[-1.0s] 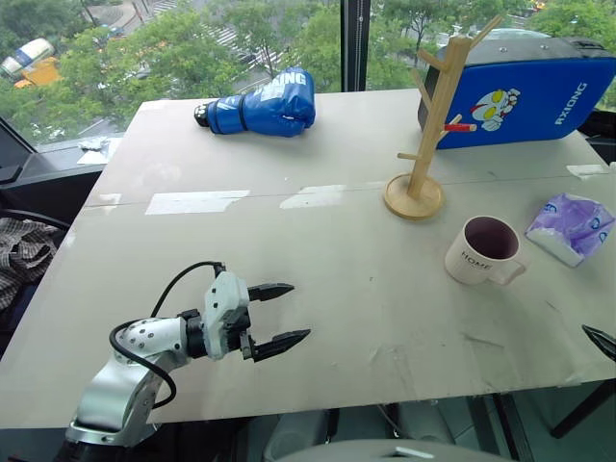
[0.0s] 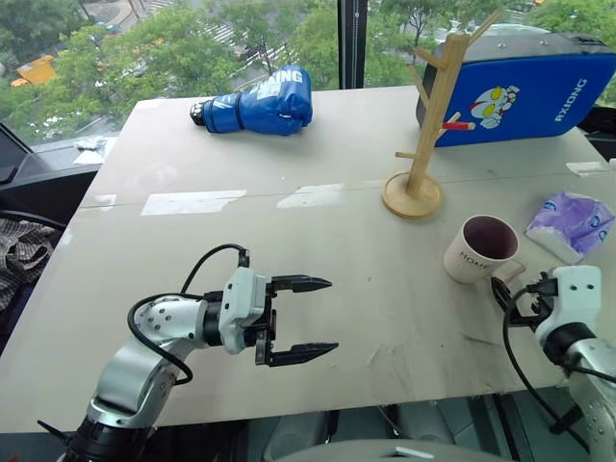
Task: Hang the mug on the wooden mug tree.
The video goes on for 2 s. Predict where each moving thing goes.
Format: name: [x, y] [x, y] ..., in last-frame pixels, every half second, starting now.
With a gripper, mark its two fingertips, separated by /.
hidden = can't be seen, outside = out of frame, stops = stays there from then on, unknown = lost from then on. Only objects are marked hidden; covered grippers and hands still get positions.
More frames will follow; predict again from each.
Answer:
pale pink HOME mug: [482, 251] [486, 253] [479, 157] [446, 141] [431, 152]
left gripper: [333, 284]/[339, 345] [333, 273]/[346, 333] [309, 233]/[331, 282] [266, 216]/[295, 261] [281, 193]/[313, 236]
right gripper: [492, 277]/[542, 272] [511, 263]/[523, 256] [507, 143]/[514, 136] [470, 121]/[476, 114] [458, 146]/[478, 120]

